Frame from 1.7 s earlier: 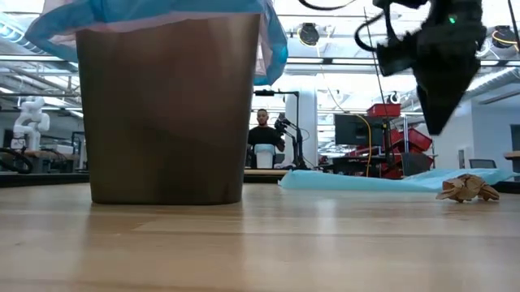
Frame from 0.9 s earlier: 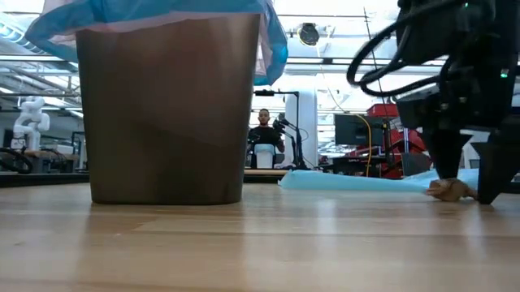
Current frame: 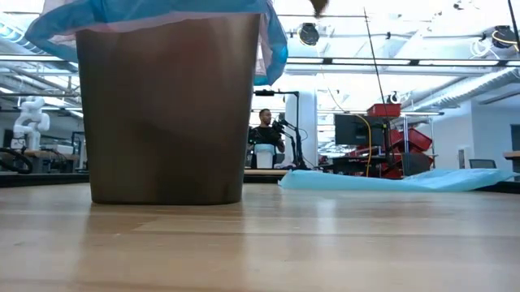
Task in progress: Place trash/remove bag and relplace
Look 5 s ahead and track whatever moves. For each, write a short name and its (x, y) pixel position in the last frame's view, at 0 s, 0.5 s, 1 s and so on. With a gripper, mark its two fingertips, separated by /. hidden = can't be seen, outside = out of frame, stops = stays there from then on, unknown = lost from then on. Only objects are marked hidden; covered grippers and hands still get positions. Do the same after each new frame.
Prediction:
right gripper: outside outside outside outside (489, 76)/(498, 77) (486, 99)/(494, 100) (482, 121)/(491, 124) outside outside outside (428, 70)/(430, 71)

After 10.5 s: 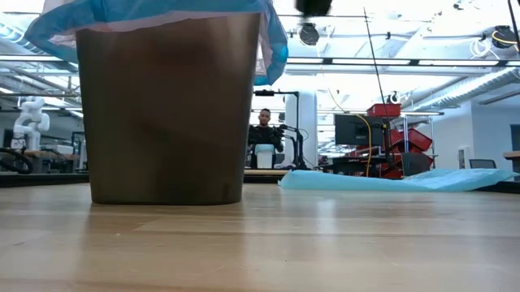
dark trash bin: (167, 102) (167, 102) (167, 102) (167, 102) (167, 102) (167, 102) (167, 102) (167, 102) (167, 102) (176, 94) (168, 98)

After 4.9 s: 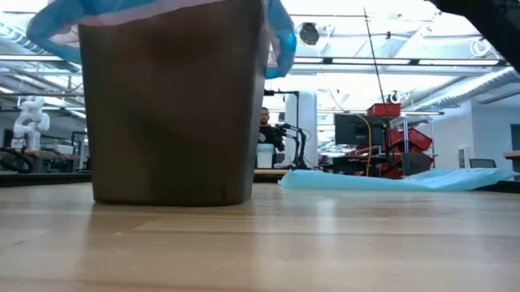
dark trash bin: (172, 98) (151, 100) (141, 98) (158, 98) (171, 99) stops
pink bin liner with blue rim: (162, 19) (156, 14) (150, 9) (155, 15) (160, 20) (161, 20) (161, 20) (162, 18) (165, 14) (167, 12) (170, 12)
right gripper: outside outside outside outside outside outside (272, 33)/(286, 41) (269, 30)/(273, 33) outside outside outside

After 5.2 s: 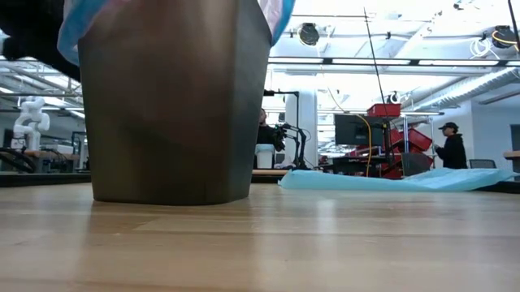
dark trash bin: (172, 98) (190, 99) (228, 100) (244, 101) stops
pink bin liner with blue rim: (171, 11) (174, 11) (177, 12) stops
left gripper: (93, 76)/(88, 83) (115, 61)/(111, 67) (133, 61)/(130, 66) (144, 64)/(141, 72) (151, 68)/(147, 83) (157, 74)/(153, 88) (162, 81)/(158, 91) (167, 81)/(163, 88) (158, 62)/(154, 71) (147, 70)/(143, 82) (152, 84)/(150, 96)

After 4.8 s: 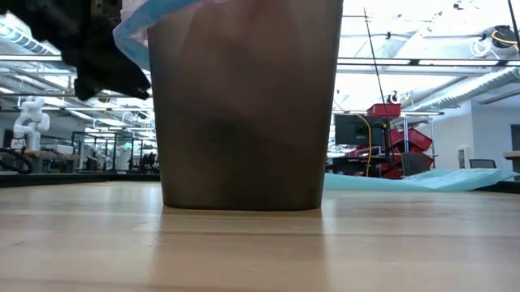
left gripper: (150, 86)/(148, 97) (155, 81)/(153, 93) (159, 76)/(158, 89) (165, 48)/(163, 59) (171, 19)/(169, 28) (175, 2)/(172, 10) outside outside outside outside outside

